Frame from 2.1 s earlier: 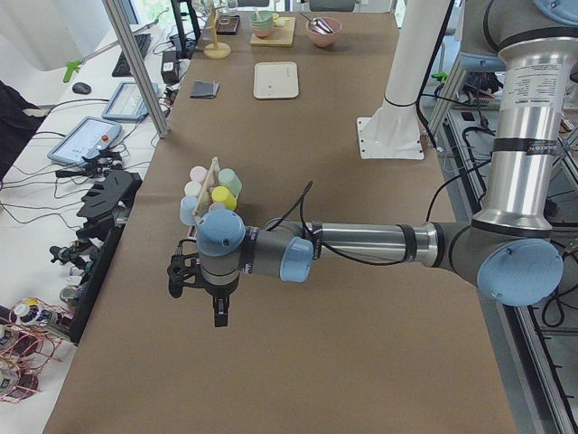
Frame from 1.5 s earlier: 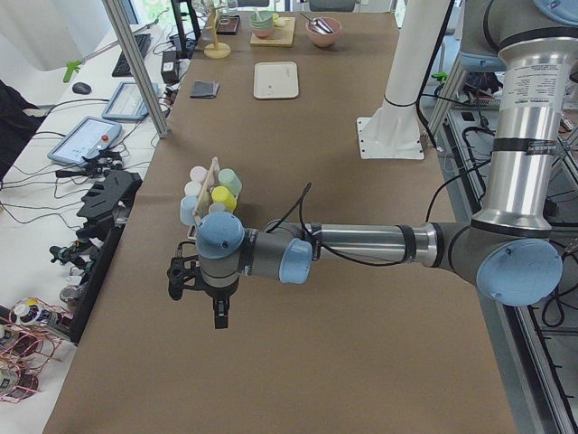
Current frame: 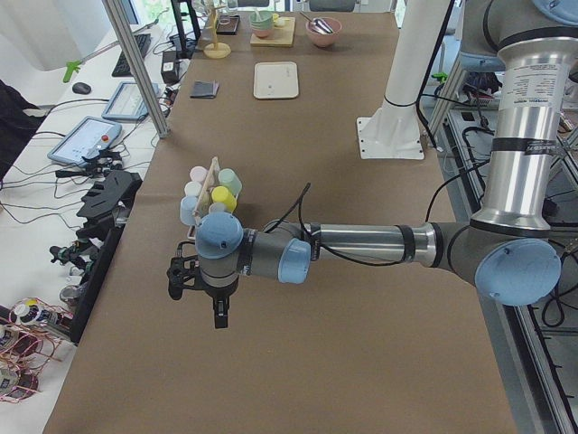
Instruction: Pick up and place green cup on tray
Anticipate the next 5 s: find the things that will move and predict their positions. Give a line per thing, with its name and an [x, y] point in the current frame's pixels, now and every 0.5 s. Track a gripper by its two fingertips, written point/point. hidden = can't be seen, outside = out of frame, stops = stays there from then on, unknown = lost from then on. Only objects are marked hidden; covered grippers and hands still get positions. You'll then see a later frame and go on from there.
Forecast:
robot's left gripper: [222, 320]/[222, 286] [222, 322]/[223, 288] [223, 323]/[223, 289] [222, 318]/[222, 284] [231, 263]/[227, 234] [256, 203]/[251, 179] [267, 174]/[268, 153] [284, 153]/[288, 134] [284, 145]/[299, 133] [267, 145]/[289, 150] [267, 152]/[285, 167]
robot's right gripper: [299, 2]/outside [298, 3]/outside [293, 13]/[295, 6] [284, 34]/[286, 27] [271, 54]/[273, 48] [272, 59]/[273, 53] [276, 60]/[276, 56] [276, 64]/[276, 61] [277, 66]/[277, 64] stops

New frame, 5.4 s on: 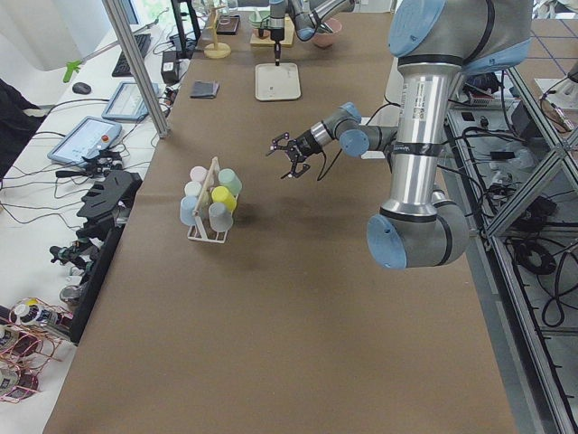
cream rectangular tray: [277, 81] [270, 85] [263, 89] [259, 100] [257, 118] [262, 127] [271, 130] [279, 133] stops
robot's left gripper: [266, 157]/[280, 178] [262, 160]/[271, 181] [259, 164]/[266, 183] [252, 166]/[259, 185] [243, 164]/[249, 182] [235, 166]/[242, 184] [232, 172]/[239, 190] [228, 174]/[235, 192] [224, 173]/[231, 191] [223, 173]/[229, 190] [221, 174]/[226, 187]
robot's right gripper: [277, 66]/[277, 66] [275, 67]/[275, 67] [267, 68]/[267, 68] [263, 83]/[263, 83] [262, 100]/[263, 99] [269, 107]/[269, 107] [279, 108]/[279, 108] [282, 112]/[282, 111] stops

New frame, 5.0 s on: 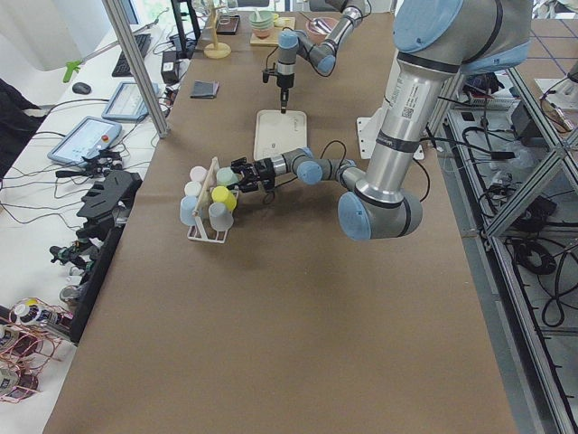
pale green cup: [227, 179] [224, 174] [224, 168] [225, 157] [227, 141] [235, 136] [244, 132] [253, 127] [263, 121] [270, 120] [275, 121]
robot's left gripper: [221, 174]/[226, 188] [218, 168]/[223, 181] [219, 164]/[224, 177] [222, 151]/[225, 165] [223, 132]/[225, 148] [225, 127]/[228, 146] [233, 125]/[243, 139] [248, 121]/[261, 124] [255, 124]/[268, 122] [265, 125]/[278, 119] [271, 123]/[283, 118]
robot's right gripper: [283, 114]/[283, 113] [283, 114]/[283, 113] [283, 115]/[283, 109] [276, 108]/[278, 99] [268, 82]/[269, 72] [271, 54]/[271, 44] [279, 33]/[278, 22] [290, 17]/[289, 7] [295, 8]/outside stops

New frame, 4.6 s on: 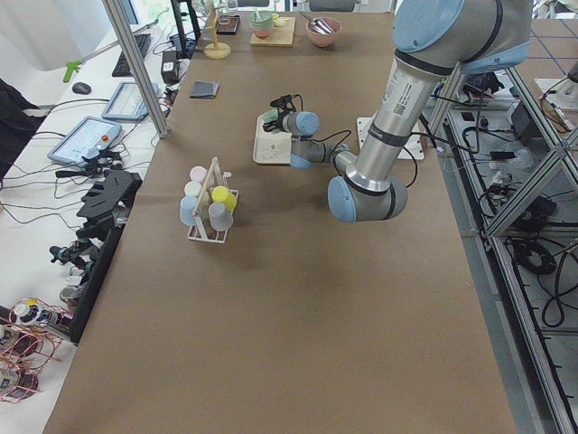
pale green cup: [271, 120] [275, 121] [279, 122] [281, 123] stops
robot's left gripper: [266, 125]/[279, 120] [271, 123]/[284, 118] [274, 125]/[287, 120] [275, 125]/[288, 120] [275, 123]/[288, 119] [273, 122]/[289, 117] [272, 119]/[289, 114] [272, 102]/[290, 96] [263, 83]/[280, 77] [216, 105]/[235, 96] [187, 180]/[202, 163]

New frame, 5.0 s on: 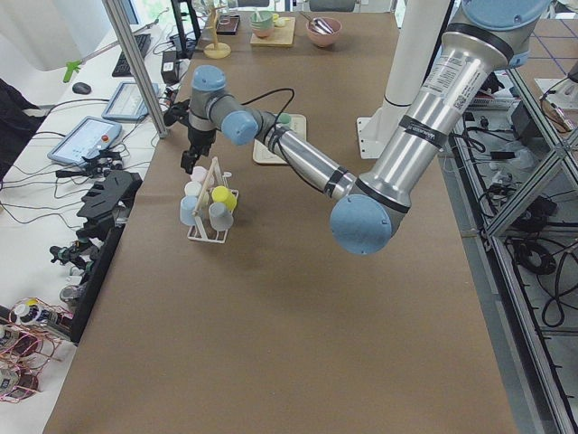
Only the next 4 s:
robot's left gripper: [189, 175]/[204, 158] [185, 258]/[194, 231] [237, 323]/[240, 291] [242, 329]/[243, 296] stops

